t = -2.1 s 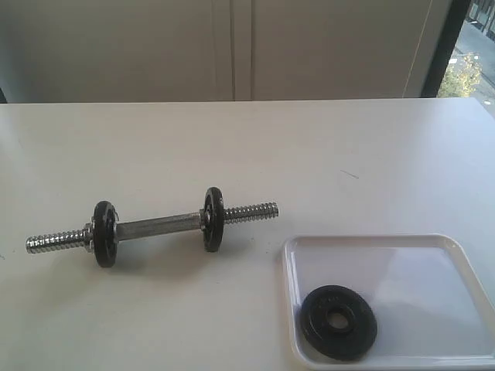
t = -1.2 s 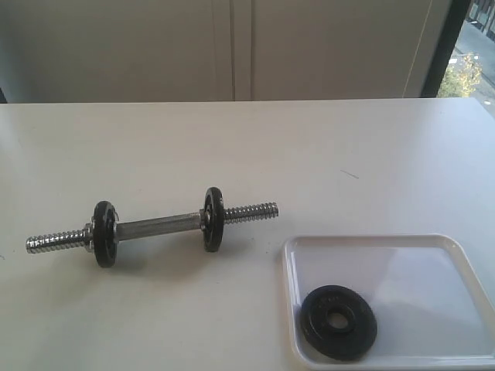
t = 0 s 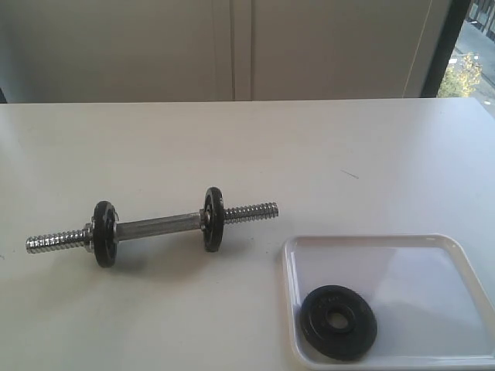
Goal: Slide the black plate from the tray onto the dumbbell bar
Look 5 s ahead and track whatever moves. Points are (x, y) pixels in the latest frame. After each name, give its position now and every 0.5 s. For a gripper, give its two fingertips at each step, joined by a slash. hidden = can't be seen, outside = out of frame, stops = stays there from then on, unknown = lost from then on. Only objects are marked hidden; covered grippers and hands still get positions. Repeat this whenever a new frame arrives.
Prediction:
robot's left gripper: outside outside outside outside outside outside outside/(1, 226) (106, 203)/(108, 205) (149, 201)/(150, 204) (158, 163)/(157, 224) (171, 167)/(170, 233)

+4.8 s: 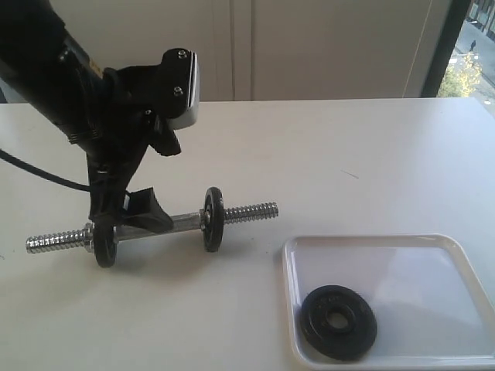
chrome dumbbell bar with plates: (155, 227) (155, 227) (155, 227) (155, 227) (155, 227) (155, 227) (151, 231) (152, 236) (154, 242) stops
robot's left gripper: (169, 154)/(170, 227) (175, 181)/(173, 241) (184, 202)/(182, 258) (175, 205)/(180, 245) (169, 212)/(173, 252) (170, 215)/(174, 254) (166, 227)/(172, 247) (164, 234)/(172, 254) (168, 234)/(176, 253) (172, 241)/(179, 261) (168, 234)/(175, 254)

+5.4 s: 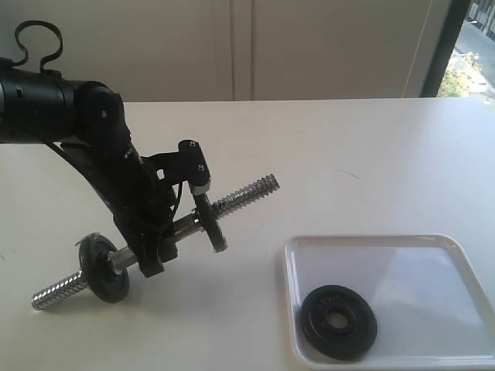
black weight plate: (338, 322) (338, 322) (338, 322) (338, 322) (338, 322) (338, 322) (338, 322) (341, 319) (342, 313) (346, 287) (360, 200)
robot's right gripper: outside outside (403, 233)/(403, 233) (347, 294)/(347, 294) (315, 314)/(361, 265) (317, 343)/(356, 284) (319, 357)/(359, 300) (326, 355)/(366, 303) (326, 354)/(369, 303) (314, 322)/(364, 280) (341, 214)/(401, 182)

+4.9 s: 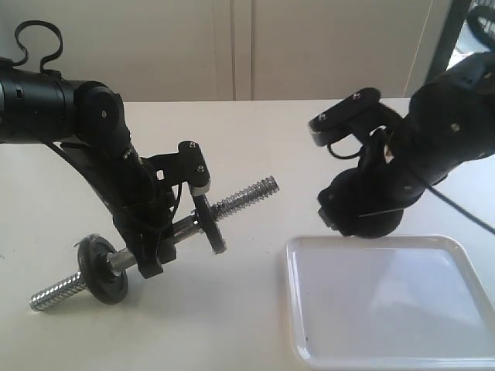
black weight plate: (365, 203) (340, 185) (319, 179) (299, 173) (280, 168) (276, 170) (288, 164) (286, 169) (280, 177) (277, 182) (276, 187)
robot's right gripper: (332, 227)/(390, 192) (307, 199)/(357, 183) (278, 148)/(304, 170) (275, 151)/(299, 177) (257, 156)/(282, 182) (248, 158)/(274, 184) (262, 147)/(290, 177) (261, 162)/(288, 194) (250, 163)/(277, 193) (252, 170)/(279, 197) (253, 177)/(281, 200)

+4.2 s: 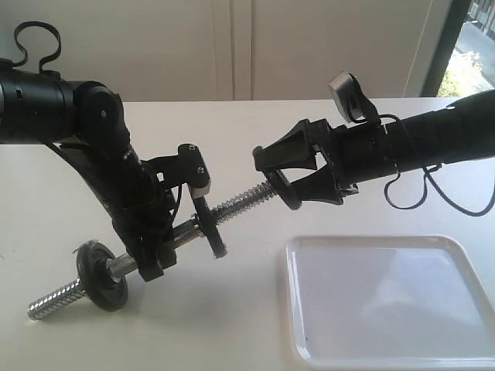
black weight plate: (277, 179) (277, 184) (276, 189) (274, 192) (271, 191) (260, 197) (243, 206) (232, 213) (230, 215) (223, 219) (220, 223)
robot's right gripper: (251, 165)/(278, 194) (252, 172)/(280, 198) (253, 178)/(282, 202) (248, 181)/(274, 212) (248, 175)/(273, 210) (233, 181)/(260, 215) (216, 192)/(247, 223) (201, 200)/(234, 231) (201, 200)/(234, 231) (199, 205)/(235, 239) (233, 211)/(269, 248)

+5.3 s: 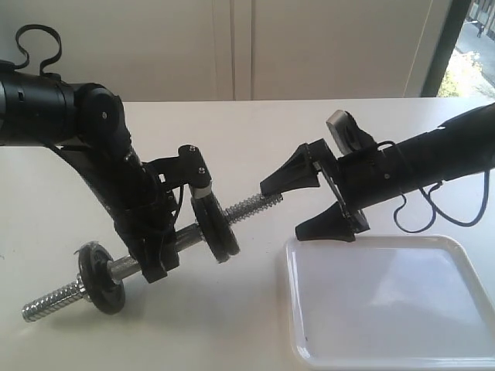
chrome dumbbell bar with plates: (152, 254) (151, 259) (150, 263) (150, 266) (150, 266) (149, 258) (146, 244) (147, 248) (146, 244) stops
black weight plate: (220, 224) (222, 232) (224, 239) (226, 243) (226, 243) (223, 237) (218, 224) (218, 227) (217, 223) stops
robot's left gripper: (171, 244)/(178, 264) (171, 250)/(179, 269) (171, 254)/(178, 273) (173, 258)/(180, 277) (175, 249)/(187, 275) (177, 237)/(193, 271) (165, 227)/(180, 263) (159, 243)/(174, 279) (158, 238)/(176, 280) (158, 238)/(177, 279) (158, 233)/(177, 275)
robot's right gripper: (257, 193)/(290, 237) (266, 191)/(293, 230) (274, 199)/(283, 213) (275, 198)/(282, 209) (277, 198)/(279, 201) (276, 195)/(278, 198) stops

